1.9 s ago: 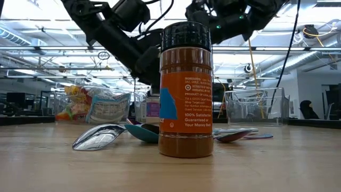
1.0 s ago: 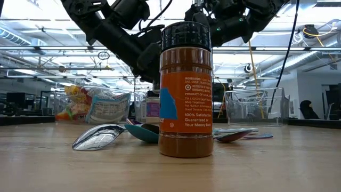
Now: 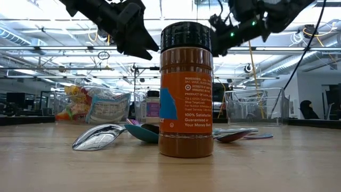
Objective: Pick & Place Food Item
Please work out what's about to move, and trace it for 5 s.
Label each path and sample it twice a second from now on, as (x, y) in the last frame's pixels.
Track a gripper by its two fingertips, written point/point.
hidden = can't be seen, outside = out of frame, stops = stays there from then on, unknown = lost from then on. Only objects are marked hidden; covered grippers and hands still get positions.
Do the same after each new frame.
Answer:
robot's left gripper: (152, 59)/(159, 50) (155, 56)/(161, 47) (156, 54)/(163, 44) (157, 53)/(164, 43) (157, 53)/(164, 43) (157, 53)/(164, 43) (157, 53)/(164, 43) (158, 51)/(166, 39) (158, 52)/(162, 35) (129, 68)/(88, 51) (172, 99)/(135, 82)
robot's right gripper: (192, 51)/(197, 53) (185, 72)/(190, 74) (177, 87)/(182, 88) (174, 88)/(180, 89) (175, 90)/(180, 91) (174, 90)/(181, 91) (177, 82)/(183, 83) (189, 60)/(192, 64) (195, 43)/(191, 47) stops

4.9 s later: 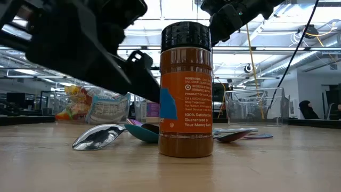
orange chili powder bottle: (186, 90) (197, 85) (197, 85) (201, 85) (203, 85) (203, 85) (205, 66) (190, 66) (172, 71) (168, 76) (185, 82)
robot's left gripper: (165, 99)/(128, 90) (181, 99)/(129, 81) (183, 96)/(144, 69) (207, 107)/(161, 74) (218, 90)/(172, 57) (220, 85)/(177, 52) (214, 73)/(197, 59) (175, 6)/outside (163, 66)/(165, 63) (164, 69)/(167, 66) (187, 81)/(190, 80)
robot's right gripper: (196, 44)/(192, 49) (195, 29)/(189, 38) (193, 14)/(187, 25) (193, 15)/(187, 26) (193, 15)/(187, 25) (193, 15)/(187, 25) (193, 15)/(187, 26) (206, 20)/(204, 28) (210, 20)/(210, 28) (201, 27)/(205, 33) (201, 46)/(199, 52)

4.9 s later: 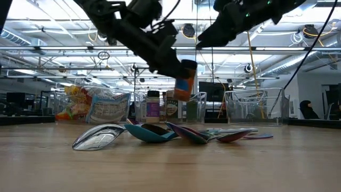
orange chili powder bottle: (185, 81) (184, 86) (184, 89) (186, 87) (187, 85) (193, 64) (193, 79) (192, 102) (191, 107) stops
robot's left gripper: (184, 78)/(187, 76) (185, 86)/(188, 85) (183, 87)/(187, 86) (185, 84)/(189, 83) (186, 84)/(191, 81) (167, 63)/(174, 58) (162, 63)/(168, 57) stops
robot's right gripper: (200, 39)/(200, 45) (192, 66)/(190, 71) (193, 69)/(189, 75) (191, 69)/(188, 74) (191, 70)/(189, 73) (200, 51)/(200, 54) (192, 61)/(195, 62) (192, 88)/(195, 89) (192, 96)/(196, 96) (197, 71)/(200, 73) (221, 61)/(215, 65)

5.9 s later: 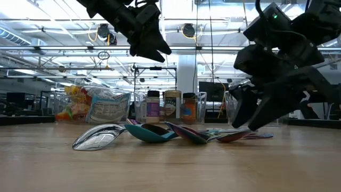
large silver spoon: (118, 135) (118, 135) (114, 135) (107, 134) stops
teal spoon: (169, 133) (169, 133) (167, 132) (163, 131) stops
clear plastic spoon: (222, 132) (222, 132) (222, 131) (225, 125) (233, 102) (247, 81) (262, 89) (262, 101) (262, 102) (268, 100) (264, 102)
iridescent spoon: (214, 135) (214, 135) (214, 135) (218, 136) (224, 136) stops
robot's left gripper: (164, 61)/(170, 54) (165, 60)/(171, 53) (165, 60)/(171, 53) (165, 60)/(171, 53) (165, 60)/(171, 53) (165, 60)/(171, 52) (166, 59)/(173, 50) (169, 56)/(176, 45) stops
robot's right gripper: (251, 121)/(237, 120) (254, 125)/(243, 124) (251, 137)/(246, 136) (253, 119)/(251, 119) (248, 101)/(247, 101) (240, 66)/(240, 66) (269, 80)/(269, 80) (267, 88)/(268, 88) (269, 90)/(270, 90) (277, 90)/(279, 89) (274, 89)/(275, 89)

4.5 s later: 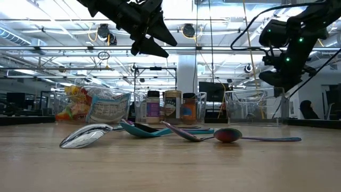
clear plastic spoon: (268, 100) (264, 102) (255, 106) (253, 112) (253, 121) stops
robot's right gripper: (277, 90)/(279, 89) (274, 89)/(275, 89) (260, 88)/(262, 88) (258, 89)/(260, 89) (253, 89)/(259, 90) (247, 77)/(252, 79) (232, 45)/(231, 52) (234, 33)/(228, 39) stops

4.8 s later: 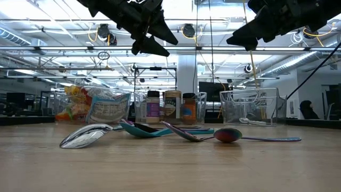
iridescent spoon: (225, 136) (225, 136) (225, 136) (225, 136) (225, 136) (224, 135) (239, 134) (254, 105) (251, 74) (245, 70) (250, 91)
small iridescent spoon: (228, 135) (228, 135) (228, 135) (226, 135) (218, 134) (215, 135) (234, 135) (253, 136) (257, 136) stops
robot's right gripper: (233, 33)/(228, 39) (233, 33)/(228, 39) (221, 53)/(218, 59) (220, 99)/(211, 100) (236, 139)/(220, 130) (250, 160)/(242, 154) (257, 164)/(256, 163) (254, 98)/(254, 98) (239, 72)/(239, 72) (246, 67)/(247, 67) (256, 82)/(256, 82)

